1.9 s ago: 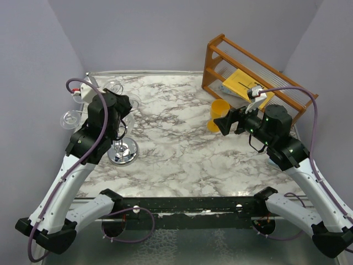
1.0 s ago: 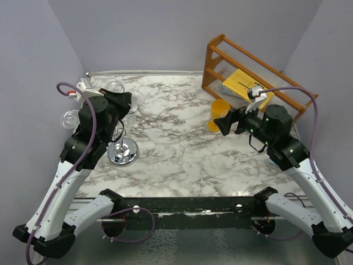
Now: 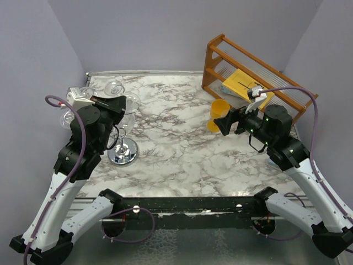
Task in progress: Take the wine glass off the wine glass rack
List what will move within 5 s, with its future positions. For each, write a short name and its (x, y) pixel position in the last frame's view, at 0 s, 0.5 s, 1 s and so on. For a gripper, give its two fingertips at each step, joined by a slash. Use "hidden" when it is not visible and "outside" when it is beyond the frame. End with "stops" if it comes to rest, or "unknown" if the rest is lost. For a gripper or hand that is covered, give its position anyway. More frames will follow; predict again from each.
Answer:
clear wine glass: (128, 117) (128, 115) (134, 112) (148, 108) (161, 107) (168, 107) (172, 112) (176, 117) (176, 120) (182, 124) (193, 122)
robot's left gripper: (124, 97)/(124, 97) (121, 96)/(121, 95) (129, 91)/(130, 90) (147, 88)/(147, 88) (152, 90)/(152, 89) (145, 95)/(145, 96) (145, 103)/(144, 104) (146, 108)/(145, 109) (144, 111)/(143, 111) (143, 112)/(141, 113) (153, 106)/(142, 115)
robot's right gripper: (215, 119)/(232, 112) (215, 119)/(232, 112) (215, 119)/(232, 112) (213, 122)/(228, 115) (202, 125)/(209, 118) (199, 127)/(194, 121) (201, 124)/(191, 116) (203, 127)/(197, 122) (202, 126)/(198, 123) (202, 125)/(201, 124) (220, 136)/(219, 134)

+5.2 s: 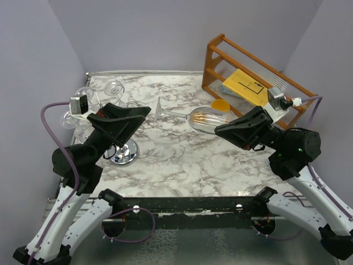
clear wine glass: (199, 119) (216, 125) (230, 142) (234, 138) stops
robot's left gripper: (149, 106)/(144, 115) (117, 110)/(125, 115) (113, 112)/(123, 116) (101, 114)/(113, 119) (100, 114)/(113, 119) (100, 114)/(113, 119) (98, 116)/(111, 120) (115, 105)/(132, 102) (129, 80)/(151, 74) (102, 71)/(124, 62) (98, 89)/(114, 80)
robot's right gripper: (216, 128)/(215, 126) (219, 134)/(219, 134) (227, 147)/(229, 148) (231, 137)/(233, 137) (230, 133)/(232, 134) (230, 135)/(234, 136) (227, 128)/(246, 132) (231, 123)/(252, 123) (219, 122)/(238, 119) stops

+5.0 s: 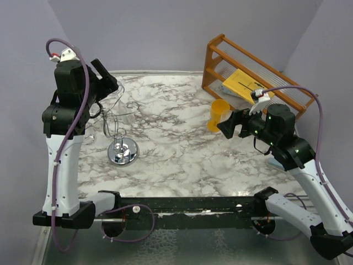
clear champagne flute: (119, 106) (119, 106) (119, 106) (119, 106) (119, 105) (119, 103) (118, 101) (119, 101) (118, 103) (112, 103) (110, 96)
robot's left gripper: (98, 89)/(114, 79) (100, 93)/(113, 85) (102, 93)/(112, 86) (107, 91)/(115, 86) (108, 88)/(112, 86) (113, 85)/(114, 83) (114, 82)/(115, 81) (117, 81)/(117, 80) (114, 83)/(115, 82) (105, 87)/(106, 86) (102, 78)/(103, 77)

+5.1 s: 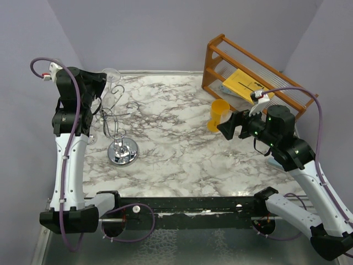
clear champagne flute: (110, 94) (126, 79) (152, 72) (161, 96) (167, 111) (168, 112) (170, 114) (176, 116) (188, 112) (203, 101) (199, 120)
robot's left gripper: (104, 75)/(104, 74) (118, 58)/(119, 57) (134, 58)/(134, 57) (138, 96)/(137, 96) (135, 110)/(134, 110) (133, 114)/(132, 114) (132, 112)/(131, 112) (130, 108)/(129, 108) (140, 110)/(122, 116) (139, 101)/(135, 103) (125, 103)/(132, 103)
robot's right gripper: (218, 125)/(236, 120) (218, 123)/(235, 118) (212, 120)/(224, 113) (201, 121)/(202, 114) (203, 125)/(196, 114) (202, 122)/(193, 110) (198, 119)/(191, 112) (201, 122)/(200, 121) (217, 128)/(216, 126) (218, 109)/(219, 108) (204, 126)/(205, 125)

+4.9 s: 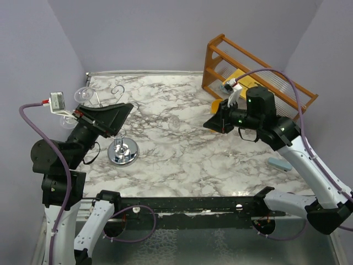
clear champagne flute: (199, 118) (201, 135) (203, 138) (203, 139) (210, 133) (209, 132) stops
robot's left gripper: (125, 102)/(132, 102) (110, 102)/(121, 104) (81, 100)/(99, 102) (86, 101)/(103, 102) (86, 101)/(104, 102) (92, 99)/(109, 98) (98, 94)/(118, 89) (69, 106)/(92, 95) (59, 136)/(76, 119) (57, 135)/(69, 120) (87, 92)/(113, 81)
robot's right gripper: (205, 124)/(206, 124) (203, 136)/(204, 135) (206, 135)/(208, 134) (210, 133)/(212, 132) (209, 131)/(212, 130) (204, 123)/(215, 118) (207, 125)/(223, 116) (205, 130)/(220, 119) (206, 136)/(219, 124) stops

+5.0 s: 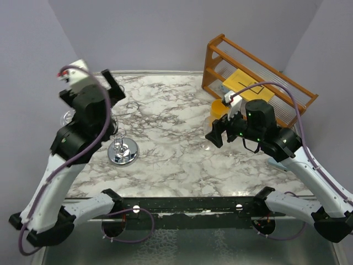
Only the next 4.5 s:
robot's left gripper: (86, 93)/(112, 81) (71, 55)/(95, 45) (33, 103)/(52, 81) (51, 134)/(63, 111) (63, 134)/(69, 112) (65, 134)/(69, 114) (65, 129)/(68, 117) (64, 125)/(65, 120) (62, 120)/(62, 118) (61, 117)/(61, 116)
robot's right gripper: (206, 136)/(220, 123) (207, 136)/(221, 123) (203, 142)/(215, 128) (201, 157)/(211, 138) (204, 156)/(215, 137) stops

